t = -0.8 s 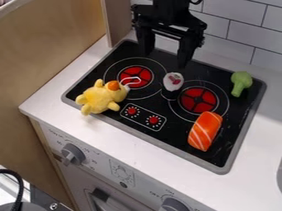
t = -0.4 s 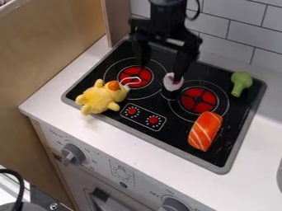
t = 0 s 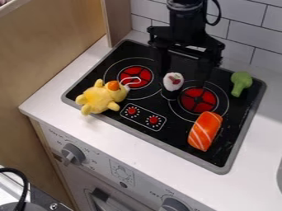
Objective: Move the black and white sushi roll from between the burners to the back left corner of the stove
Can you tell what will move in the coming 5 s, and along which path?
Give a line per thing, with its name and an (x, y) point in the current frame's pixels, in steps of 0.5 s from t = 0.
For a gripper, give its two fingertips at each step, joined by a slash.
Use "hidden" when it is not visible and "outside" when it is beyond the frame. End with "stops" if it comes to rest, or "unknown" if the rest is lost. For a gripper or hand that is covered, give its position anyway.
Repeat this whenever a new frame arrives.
black and white sushi roll: (172, 86) (172, 86) (172, 86) (172, 86) (175, 88) (177, 80) (172, 64) (162, 55) (155, 53) (149, 52) (148, 53)
black robot gripper: (163, 76)/(199, 88) (165, 75)/(202, 86) (162, 80)/(197, 91) (158, 85)/(192, 97) (162, 89)/(188, 99) (165, 84)/(188, 91) (161, 69)/(183, 76) (151, 59)/(172, 65) (145, 57)/(165, 62) (139, 55)/(159, 62) (131, 54)/(159, 63)

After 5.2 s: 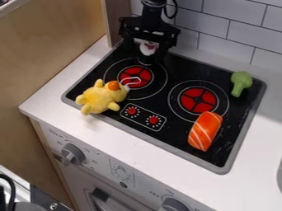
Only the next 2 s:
black robot gripper: (127, 53)/(159, 63) (128, 62)/(159, 73) (133, 69)/(165, 79) (135, 74)/(171, 84) (144, 74)/(180, 84)

